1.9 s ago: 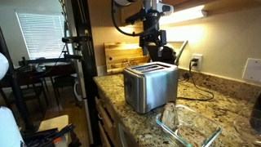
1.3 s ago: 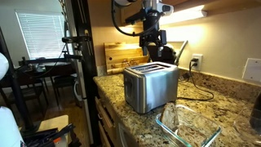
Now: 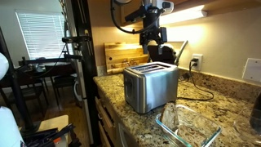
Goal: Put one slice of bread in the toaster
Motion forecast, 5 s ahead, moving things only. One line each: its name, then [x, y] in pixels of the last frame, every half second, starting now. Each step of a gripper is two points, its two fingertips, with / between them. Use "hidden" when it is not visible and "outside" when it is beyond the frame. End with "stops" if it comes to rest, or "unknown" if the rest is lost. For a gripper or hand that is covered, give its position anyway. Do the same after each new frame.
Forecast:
gripper: [159, 54]/[146, 54] [160, 51]/[147, 52] [163, 51]/[150, 52] [163, 51]/[151, 52] [163, 50]/[151, 52] [159, 51]/[149, 53] [163, 56]/[153, 57] [168, 63]/[157, 63] [170, 69]/[159, 67] [171, 70]/[160, 68] [173, 72]/[161, 69]

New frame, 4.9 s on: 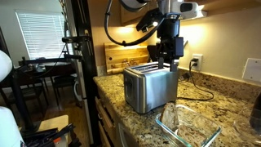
gripper: [173, 71]/[161, 69] [164, 71]/[154, 69] [155, 69]/[146, 67] [148, 71]/[141, 69] [143, 73]/[137, 70] [143, 74]/[138, 70] [151, 78]/[144, 74] [155, 84]/[148, 78] [157, 89]/[150, 82] [156, 92]/[149, 85] [156, 95]/[149, 87]

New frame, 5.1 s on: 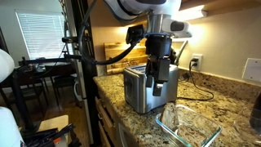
gripper: [156, 96]/[149, 88] [160, 98]/[152, 90] [163, 100]/[154, 92] [167, 102]/[157, 94] [167, 104]/[157, 95] [164, 103]/[153, 93] [163, 104]/[153, 94] [163, 110]/[153, 99] [161, 112]/[151, 101] [160, 112]/[151, 101] [163, 115]/[153, 103]

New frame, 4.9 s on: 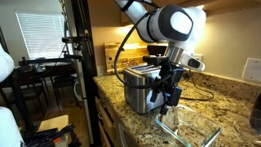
slice of bread: [170, 117] [170, 117] [170, 117] [170, 117] [172, 118] [173, 117] [175, 108] [175, 91] [173, 77] [169, 67] [165, 61]
gripper: [162, 114]/[152, 103] [171, 115]/[160, 104] [176, 116]/[164, 105] [176, 118]/[165, 107] [173, 117]/[168, 112] [172, 115]/[170, 113] [174, 105]/[172, 103] [174, 87]/[172, 86] [171, 74]/[169, 73] [168, 62]/[166, 61] [163, 56]/[161, 56]

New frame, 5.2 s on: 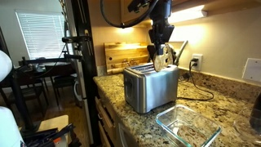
slice of bread: [163, 58] [158, 55] [154, 53] [151, 53] [149, 56] [148, 60] [148, 62] [149, 64] [149, 65] hidden hidden
gripper: [161, 55]/[159, 55] [156, 52]/[154, 52] [151, 49]/[149, 49] [148, 50]/[146, 50] [146, 53]/[145, 53] [146, 57]/[144, 57] [146, 59]/[144, 58] [147, 60]/[145, 60] [148, 61]/[146, 61] [153, 63]/[152, 62] [158, 63]/[153, 62]

